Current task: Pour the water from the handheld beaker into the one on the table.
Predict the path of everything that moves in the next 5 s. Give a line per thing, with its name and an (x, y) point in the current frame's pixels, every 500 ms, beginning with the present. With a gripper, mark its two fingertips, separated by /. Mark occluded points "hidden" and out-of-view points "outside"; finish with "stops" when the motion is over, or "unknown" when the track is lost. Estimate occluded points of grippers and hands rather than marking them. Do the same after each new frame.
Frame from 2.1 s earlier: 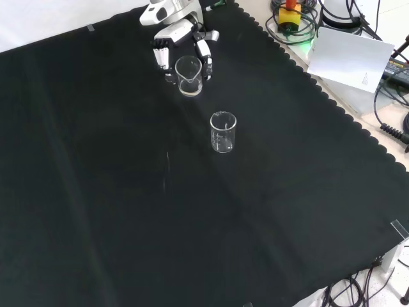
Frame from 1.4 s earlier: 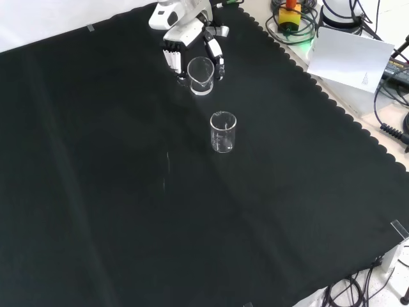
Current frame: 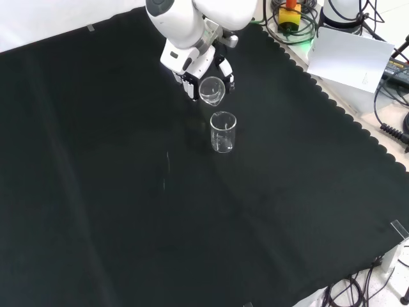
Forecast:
clear glass beaker: (212, 90) (213, 92) (215, 95) (216, 96) (217, 97) (219, 97) stops
white two-finger gripper: (196, 98)/(230, 90) (198, 101)/(232, 92) (200, 105)/(233, 94) (201, 107)/(235, 96) (202, 107)/(236, 96) (203, 108)/(237, 97) stops

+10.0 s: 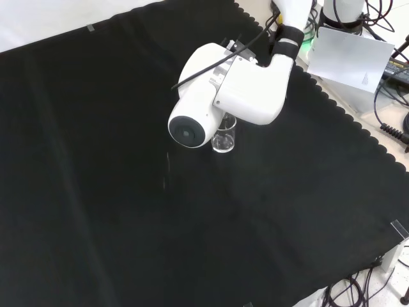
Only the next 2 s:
clear glass beaker: (224, 100) (225, 99) (224, 97) (222, 96) (217, 92)
white two-finger gripper: (208, 111)/(242, 98) (210, 110)/(243, 98) (209, 108)/(242, 96) (206, 106)/(240, 94) (200, 101)/(234, 90)

